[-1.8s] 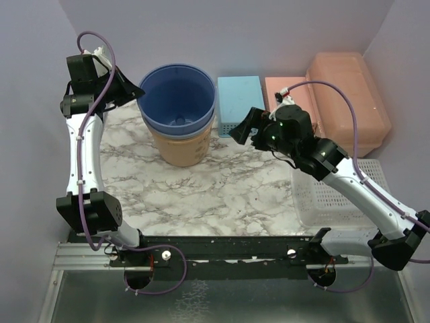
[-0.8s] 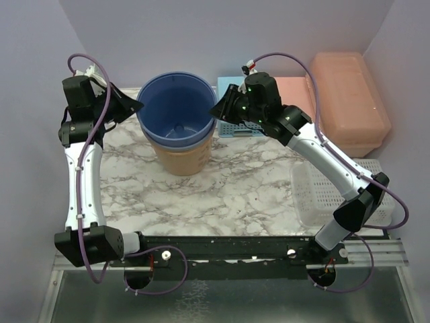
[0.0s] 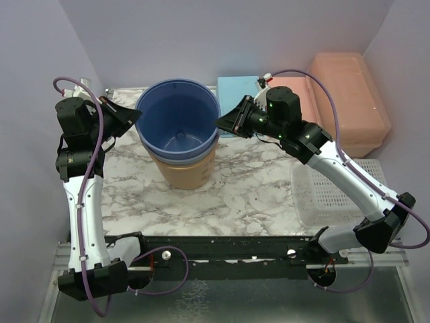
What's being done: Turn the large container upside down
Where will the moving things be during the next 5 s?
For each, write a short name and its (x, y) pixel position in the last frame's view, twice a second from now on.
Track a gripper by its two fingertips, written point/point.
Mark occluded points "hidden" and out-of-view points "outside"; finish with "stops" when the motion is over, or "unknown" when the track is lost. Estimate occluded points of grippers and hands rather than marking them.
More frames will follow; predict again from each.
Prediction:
large blue bucket: (178, 126) (179, 127) (178, 126) (179, 122) (179, 123) (175, 127) (176, 127) (177, 128) (176, 128) (177, 120) (177, 117)
grey bucket: (180, 145) (181, 144) (180, 143) (181, 141) (181, 141) (179, 145) (179, 145) (181, 146) (182, 146) (186, 140) (187, 137)
orange printed bucket: (181, 152) (181, 151) (181, 151) (182, 148) (182, 148) (181, 150) (182, 150) (184, 151) (186, 151) (192, 145) (193, 142)
robot's left gripper: (140, 111)/(140, 111) (141, 112)/(141, 112) (140, 112)/(140, 112) (140, 109)/(140, 109) (138, 112)/(144, 108) (131, 122)/(145, 116) (138, 120)/(143, 118) (140, 123)/(148, 120) (142, 124)/(143, 124) (144, 115)/(145, 115) (143, 110)/(144, 109)
robot's right gripper: (214, 124)/(216, 125) (209, 125)/(214, 128) (211, 126)/(211, 127) (212, 124)/(212, 124) (212, 125)/(212, 125) (211, 126)/(211, 126) (211, 126)/(211, 126) (211, 126)/(211, 126) (209, 126)/(209, 126) (208, 114)/(213, 118) (207, 114)/(218, 121)

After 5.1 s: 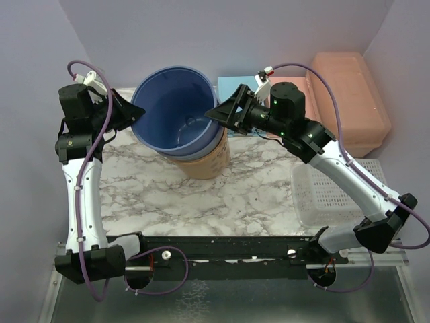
large blue bucket: (177, 116) (177, 108) (169, 98) (154, 89) (114, 95) (79, 110) (87, 113) (132, 128) (172, 153) (191, 163) (193, 167)
grey bucket: (187, 137) (191, 131) (199, 127) (205, 124) (202, 124) (187, 120) (169, 116) stops
orange printed bucket: (193, 142) (195, 137) (201, 135) (205, 133) (202, 133) (188, 129) (170, 124) stops
robot's left gripper: (143, 109)/(144, 109) (140, 101)/(141, 101) (133, 93)/(134, 93) (108, 92)/(109, 92) (72, 115)/(73, 114) (50, 146)/(51, 144) (35, 139)/(36, 138) (92, 145)/(93, 144) (141, 148)/(142, 148) (155, 159)/(156, 159) (158, 163)/(159, 163)
robot's right gripper: (207, 114)/(219, 121) (207, 112)/(217, 117) (229, 109)/(239, 112) (261, 114)/(277, 125) (239, 144)/(253, 153) (213, 143)/(228, 150) (201, 155)/(216, 159) (228, 154)/(242, 159) (252, 141)/(263, 145) (266, 137)/(274, 141) (239, 147)/(247, 150)

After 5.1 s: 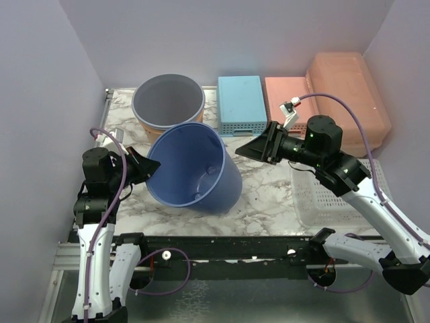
large blue bucket: (193, 168) (193, 169) (194, 170) (195, 170) (194, 169) (193, 167) (197, 165) (215, 161) (233, 164) (248, 171) (260, 181)
robot's left gripper: (158, 162)/(159, 162) (160, 160)/(160, 160) (162, 161)/(163, 161) (162, 162)/(163, 162) (161, 162)/(162, 162) (161, 162)/(161, 162) (161, 162)/(169, 159) (159, 160)/(175, 156) (155, 159)/(172, 154) stops
robot's right gripper: (237, 150)/(244, 152) (230, 154)/(235, 156) (227, 155)/(231, 157) (224, 156)/(228, 158) (222, 156)/(226, 157) (221, 154)/(224, 155) (227, 151)/(227, 151) (241, 147)/(241, 147) (254, 139)/(255, 139) (250, 142)/(251, 142) (239, 155)/(239, 155)

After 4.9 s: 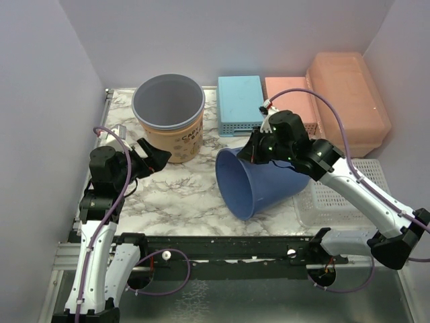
large blue bucket: (260, 181) (260, 179) (261, 182) (264, 187) (260, 187) (256, 184) (254, 181) (247, 177) (234, 171) (227, 167) (243, 182)
robot's left gripper: (153, 159)/(170, 153) (155, 165)/(172, 158) (155, 167)/(172, 160) (155, 167)/(172, 160) (155, 166)/(172, 160) (146, 168)/(164, 159) (136, 169)/(154, 157) stops
robot's right gripper: (240, 154)/(240, 154) (230, 156)/(230, 156) (229, 161)/(235, 160) (232, 173)/(237, 171) (233, 171)/(234, 171) (226, 175)/(226, 175) (209, 183)/(209, 183) (199, 186)/(199, 186) (191, 191)/(191, 191) (199, 204)/(199, 204) (205, 207)/(205, 207)

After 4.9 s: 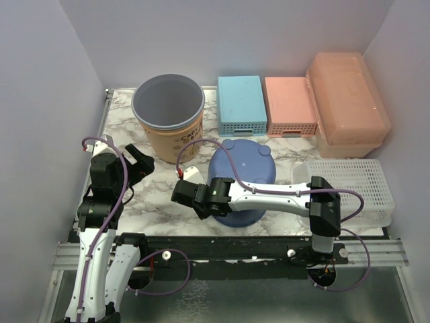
large blue bucket: (241, 182) (252, 180) (248, 180) (245, 179) (246, 179) (246, 179) (247, 179) (247, 179) (241, 179) (233, 179) (225, 178)
grey bucket: (169, 116) (169, 116) (169, 116) (169, 116) (169, 116) (169, 116) (169, 116) (169, 116) (169, 116) (153, 121) (117, 134)
orange printed bucket: (170, 124) (170, 124) (170, 124) (170, 124) (170, 124) (170, 124) (170, 124) (170, 124) (170, 124) (155, 130) (120, 144)
robot's left gripper: (133, 169)/(152, 158) (133, 169)/(152, 158) (133, 169)/(152, 157) (133, 169)/(152, 156) (132, 159)/(151, 145) (122, 126)/(143, 110) (125, 112)/(141, 101) (130, 111)/(140, 105) (134, 110)/(137, 108) (124, 115)/(125, 114) (76, 137)/(78, 136)
robot's right gripper: (205, 208)/(205, 208) (205, 204)/(205, 204) (207, 175)/(216, 168) (242, 156)/(271, 147) (278, 144)/(305, 147) (266, 158)/(288, 163) (264, 158)/(285, 163) (263, 158)/(283, 163) (257, 159)/(276, 163) (250, 162)/(269, 165) (239, 158)/(256, 162)

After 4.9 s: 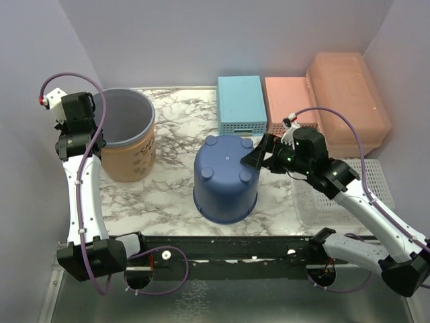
large blue bucket: (226, 179) (219, 176) (219, 176) (219, 176) (205, 156) (200, 149) (190, 142) (185, 139) (183, 138) (182, 131) (186, 99)
grey bucket: (118, 132) (110, 141) (116, 143) stops
orange printed bucket: (122, 142) (112, 151) (120, 151) stops
robot's left gripper: (82, 134)/(84, 133) (70, 143)/(72, 142) (73, 156)/(84, 146) (62, 142)/(85, 120) (106, 108)/(128, 99) (125, 108)/(144, 103) (128, 108)/(146, 103) (132, 110)/(151, 104) (148, 117)/(170, 111) (107, 120)/(135, 108) (105, 124)/(134, 113)
robot's right gripper: (242, 160)/(260, 163) (251, 147)/(272, 144) (256, 197)/(267, 183) (247, 199)/(256, 187) (224, 156)/(238, 154) (220, 151)/(234, 148) (207, 154)/(221, 149) (194, 141)/(209, 138) (179, 172)/(197, 164) (164, 151)/(189, 148) (191, 114)/(213, 119)

